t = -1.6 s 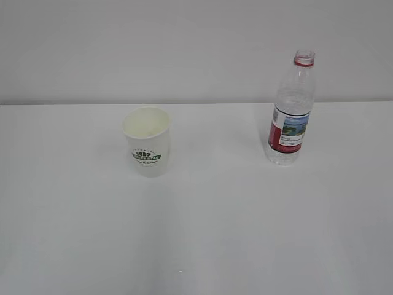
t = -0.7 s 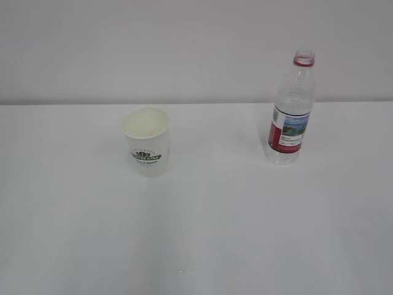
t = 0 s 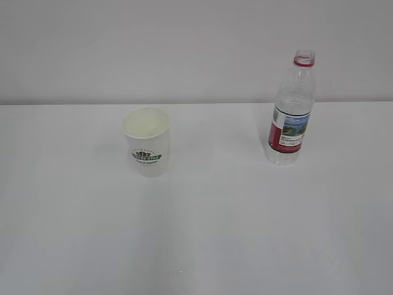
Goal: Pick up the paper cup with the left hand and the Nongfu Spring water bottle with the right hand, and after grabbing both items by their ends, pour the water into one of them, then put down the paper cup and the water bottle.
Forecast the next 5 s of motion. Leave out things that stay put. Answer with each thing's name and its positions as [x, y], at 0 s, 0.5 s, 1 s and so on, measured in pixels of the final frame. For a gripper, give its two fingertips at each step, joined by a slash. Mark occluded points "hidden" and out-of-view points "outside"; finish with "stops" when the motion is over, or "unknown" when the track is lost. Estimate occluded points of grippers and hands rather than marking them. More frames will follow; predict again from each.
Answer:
robot's left gripper: outside outside outside outside outside outside outside outside outside/[6, 106] [11, 146]/[39, 151] [42, 184]/[65, 196]
robot's right gripper: outside outside outside outside outside outside outside [376, 62]/outside [350, 90]/[388, 79] [327, 137]/[362, 125] [318, 163]/[350, 150]

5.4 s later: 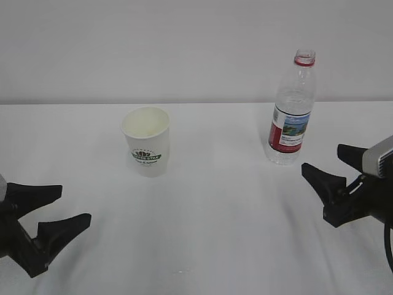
clear water bottle with red label: [292, 111] [292, 111] [292, 111] [292, 111] [292, 111] [292, 111] [292, 111] [294, 110] [294, 109] [291, 108] [304, 113]
robot's left gripper: [61, 193]/[85, 217] [55, 190]/[83, 212] [56, 191]/[81, 210] [52, 189]/[77, 206] stops
robot's right gripper: [307, 168]/[337, 152] [307, 168]/[337, 152] [307, 169]/[337, 153] [303, 183]/[335, 167] [292, 162]/[323, 148] [282, 147]/[311, 135] [275, 134]/[303, 123] [272, 123]/[297, 114] [273, 123]/[294, 115] [270, 123]/[290, 114] [278, 113]/[300, 103]

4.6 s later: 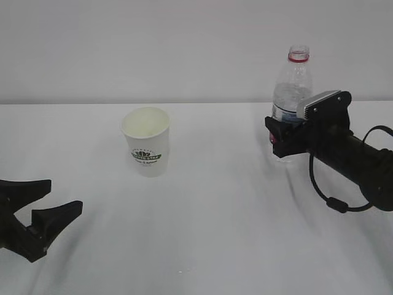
clear water bottle with red label: [291, 108] [306, 114] [320, 120] [335, 133] [340, 138] stops
robot's left gripper: [51, 188]/[77, 205] [51, 188]/[77, 205] [52, 188]/[77, 206] [56, 191]/[81, 209] [56, 190]/[83, 211] [65, 169]/[93, 189] [87, 168]/[111, 189] [122, 170]/[142, 191] [124, 163]/[147, 180] [128, 163]/[150, 181] [131, 153]/[153, 171]
robot's right gripper: [270, 121]/[291, 112] [279, 115]/[301, 105] [292, 133]/[315, 121] [304, 159]/[329, 147] [307, 159]/[333, 146] stops

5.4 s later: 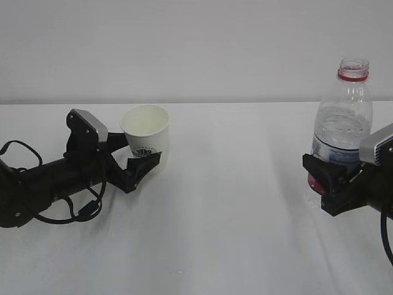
white paper cup: [146, 138] [153, 137] [154, 135] [156, 135] [151, 137] [138, 142] [126, 149] [125, 163] [129, 171] [149, 175] [176, 180]
robot's left gripper: [134, 141]/[156, 158] [144, 139]/[165, 157] [147, 139]/[169, 156] [155, 133]/[177, 149] [150, 135]/[169, 148] [139, 143]/[159, 158] [127, 142]/[148, 158] [126, 161]/[146, 181] [136, 166]/[152, 191] [150, 177]/[164, 206] [175, 190]/[187, 225]

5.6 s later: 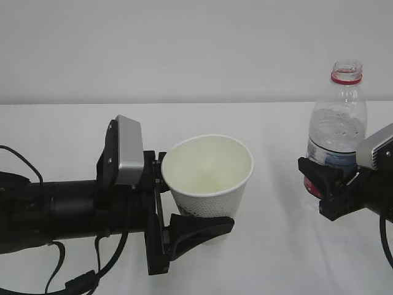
white paper cup: [208, 186] [218, 194] [218, 194] [217, 191] [218, 191] [216, 185] [214, 175] [219, 168] [221, 163] stops
clear water bottle with red label: [335, 140] [329, 144] [323, 135] [325, 106] [320, 89] [311, 79] [304, 65] [299, 59] [297, 59] [295, 63] [294, 67]
robot's left gripper: [213, 181]/[226, 221] [225, 190]/[238, 233] [225, 190]/[238, 233] [223, 185]/[237, 227] [226, 191]/[239, 235] [223, 183]/[238, 223] [217, 173]/[234, 210] [221, 160]/[239, 194] [223, 162]/[240, 196] [226, 162]/[244, 196] [227, 162]/[244, 196]
robot's right gripper: [303, 162]/[328, 147] [298, 166]/[322, 149] [288, 170]/[309, 149] [294, 126]/[319, 101] [290, 125]/[312, 97] [287, 117]/[306, 87] [283, 96]/[300, 63] [284, 92]/[298, 57] [289, 90]/[301, 54] [290, 90]/[300, 53] [289, 88]/[298, 50]

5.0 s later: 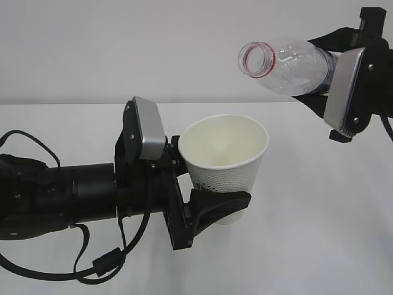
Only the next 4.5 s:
white paper cup: [223, 165] [226, 170] [228, 175] [228, 175] [228, 175] [229, 176] [235, 181] stops
clear water bottle with red label: [294, 68] [293, 62] [293, 57] [293, 59] [293, 62] [292, 65] stops
robot's left gripper: [227, 162]/[244, 196] [227, 162]/[244, 196] [232, 171]/[247, 208] [232, 171]/[247, 209] [233, 171]/[247, 209] [233, 172]/[248, 210] [241, 178]/[255, 217] [239, 173]/[255, 210] stops
robot's right gripper: [289, 87]/[297, 50] [289, 72]/[297, 33] [290, 71]/[297, 33] [287, 68]/[294, 29] [288, 68]/[293, 29] [289, 68]/[293, 30] stops

